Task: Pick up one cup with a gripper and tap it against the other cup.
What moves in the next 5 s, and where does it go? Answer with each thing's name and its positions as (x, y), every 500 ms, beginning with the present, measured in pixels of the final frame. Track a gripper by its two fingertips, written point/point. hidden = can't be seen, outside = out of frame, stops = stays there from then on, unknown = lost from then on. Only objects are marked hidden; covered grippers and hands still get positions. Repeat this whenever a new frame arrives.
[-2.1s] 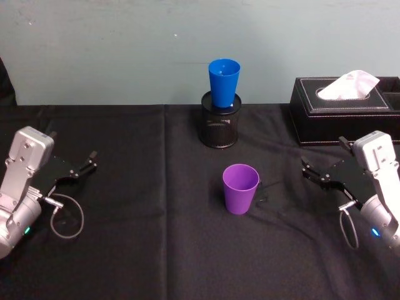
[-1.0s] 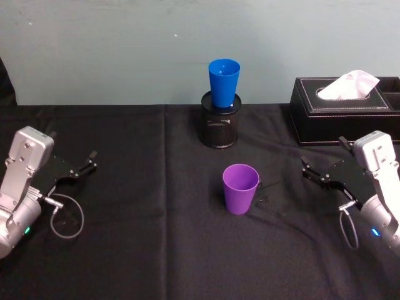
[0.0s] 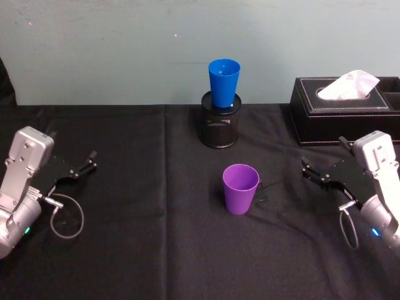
purple cup: (240, 188) (240, 188) (240, 188) (240, 188) (240, 188) (240, 188) (240, 188) (240, 188) (241, 187) (241, 184) (240, 175)
robot's right gripper: (305, 159)/(340, 140) (305, 159)/(340, 140) (308, 153)/(345, 135) (275, 204)/(304, 180) (252, 213)/(277, 186) (233, 201)/(258, 175) (226, 191)/(251, 167) (223, 190)/(248, 166) (226, 187)/(245, 168) (226, 186)/(245, 168) (225, 176)/(243, 156)

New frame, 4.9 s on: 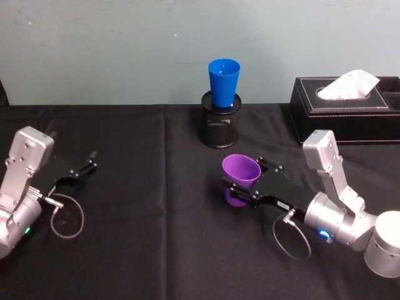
purple cup: (240, 179) (241, 158) (242, 136) stops
robot's right gripper: (225, 179)/(243, 160) (226, 158)/(244, 138) (227, 134)/(246, 115) stops

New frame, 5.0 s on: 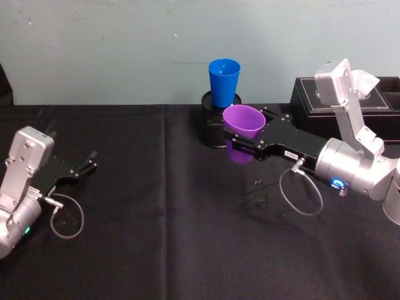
purple cup: (242, 133) (242, 133) (242, 133) (239, 136) (235, 125) (231, 114) (229, 106) (228, 98) (227, 90) stops
robot's right gripper: (227, 131)/(246, 112) (227, 131)/(246, 112) (227, 131)/(246, 112) (223, 134)/(243, 115) (219, 120)/(239, 103) (216, 110)/(236, 96) (215, 103)/(235, 89) (213, 93)/(234, 80) (213, 85)/(233, 72) stops

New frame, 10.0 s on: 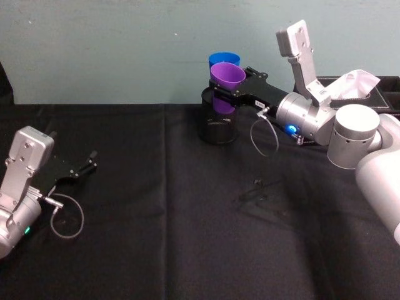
purple cup: (226, 87) (221, 94) (224, 114) (228, 142) (231, 172) (230, 179) (231, 181) stops
robot's right gripper: (212, 83)/(232, 70) (207, 92)/(227, 78) (208, 108)/(228, 92) (216, 149)/(234, 130) (217, 172)/(234, 153) (216, 179)/(232, 160) (217, 181)/(233, 163) (215, 183)/(236, 161) (213, 182)/(236, 157) (231, 143)/(262, 122) (265, 136)/(301, 123)

